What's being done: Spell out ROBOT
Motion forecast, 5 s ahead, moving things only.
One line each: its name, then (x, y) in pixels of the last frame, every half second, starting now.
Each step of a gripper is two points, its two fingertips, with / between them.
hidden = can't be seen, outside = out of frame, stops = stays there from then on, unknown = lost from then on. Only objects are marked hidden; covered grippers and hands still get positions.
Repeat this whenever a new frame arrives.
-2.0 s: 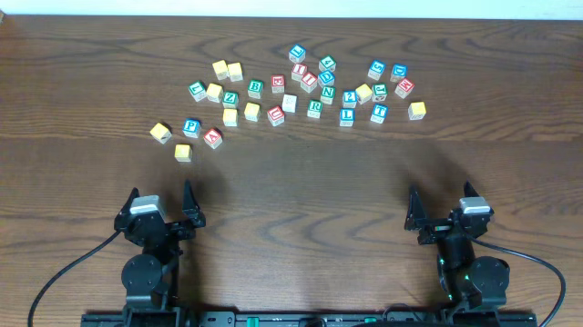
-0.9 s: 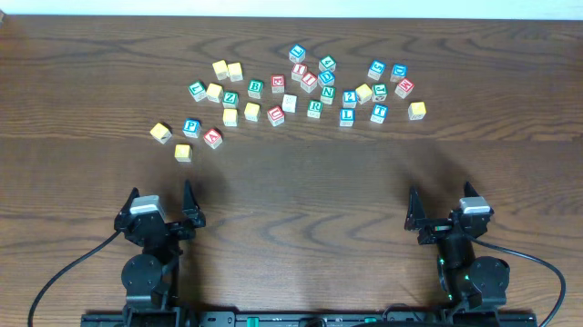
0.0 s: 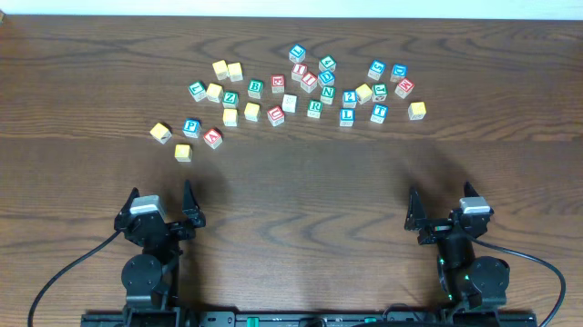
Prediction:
robot's left gripper: (138, 191)/(186, 183) (138, 191)/(186, 183) (138, 191)/(186, 183) (138, 191)/(186, 183) (130, 173)/(180, 165) (129, 130)/(182, 124) (134, 92)/(185, 87) (142, 95)/(193, 90) (144, 104)/(194, 99) (154, 106)/(201, 98) (161, 92)/(207, 85)
robot's right gripper: (415, 187)/(464, 183) (415, 187)/(464, 183) (415, 187)/(464, 183) (412, 187)/(460, 181) (419, 179)/(472, 170) (432, 89)/(490, 80) (412, 70)/(458, 64) (422, 77)/(470, 74) (392, 97)/(435, 95) (388, 84)/(434, 86) (378, 78)/(423, 78)

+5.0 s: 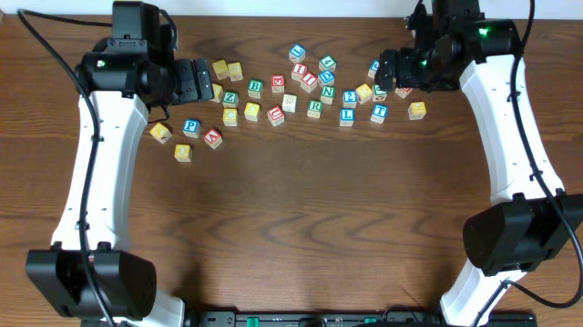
green R block: (314, 109) (314, 109) (314, 109) (314, 109) (314, 109) hidden hidden (312, 111) (304, 114) (289, 142) (281, 158)
robot's left gripper: (161, 92)/(207, 85) (172, 98)/(210, 89) (231, 95)/(264, 92) (288, 82)/(319, 85) (307, 87)/(337, 90) (305, 102)/(327, 104) (308, 104)/(323, 106) (309, 105)/(319, 106) (289, 93)/(301, 95) (269, 146)/(281, 146) (278, 156)/(288, 155)
robot's right gripper: (378, 78)/(423, 78) (374, 75)/(418, 75) (376, 79)/(420, 83) (404, 86)/(449, 96) (405, 88)/(450, 98) stops

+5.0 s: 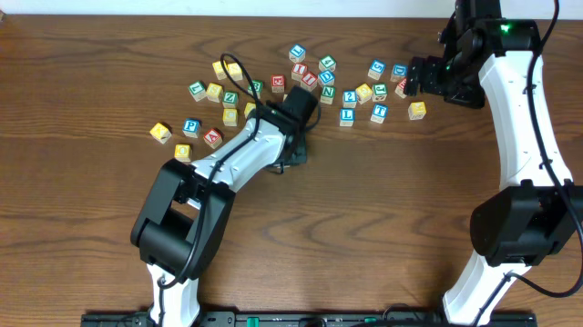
robot's left gripper: (278, 156)/(288, 155) (275, 154)/(288, 154) (265, 146)/(289, 147) (204, 131)/(233, 127) (169, 152)/(196, 146) (178, 150)/(203, 147) (176, 146)/(201, 144) (170, 147)/(196, 146) (179, 154)/(194, 154) (178, 146)/(190, 144) (263, 114)/(276, 115)

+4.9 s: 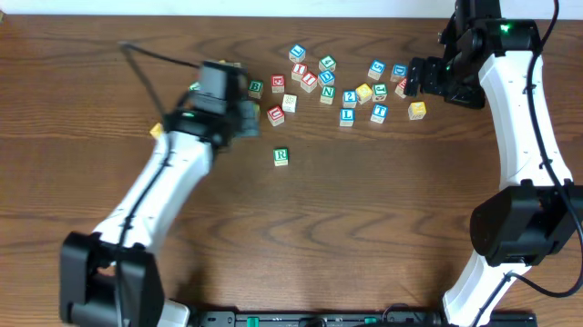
robot's left gripper: (238, 113)/(251, 113) (314, 144)/(326, 147) (296, 146)/(308, 148) (290, 155)/(302, 156) (293, 156)/(305, 158) (292, 157)/(307, 158) (278, 80)/(295, 81) (225, 83)/(241, 83) (238, 75)/(264, 77) (239, 84)/(264, 87) (247, 83)/(257, 85)

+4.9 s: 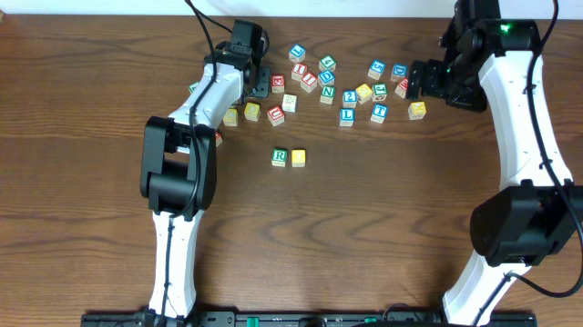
robot's left gripper: (247, 83)/(257, 85) (246, 83)/(257, 85) (266, 78)/(279, 81) (317, 135)/(329, 138) (311, 149)/(322, 151) (307, 153)/(323, 155) (305, 137)/(322, 140) (226, 85)/(245, 86) (235, 89)/(259, 93) (237, 102)/(261, 107) (242, 104)/(255, 107)

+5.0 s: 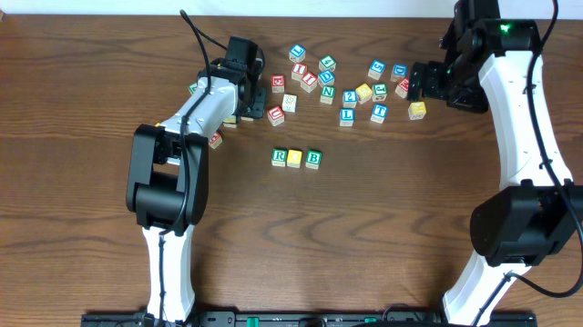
robot's left gripper: (242, 104)/(255, 107) (249, 73)/(264, 75) (231, 95)/(252, 98) (231, 97)/(252, 100) (232, 99)/(253, 102) (237, 99)/(258, 103) (237, 102)/(258, 106) (243, 108)/(255, 110) (244, 101)/(254, 102) (311, 121)/(322, 123) (337, 164)/(348, 167)

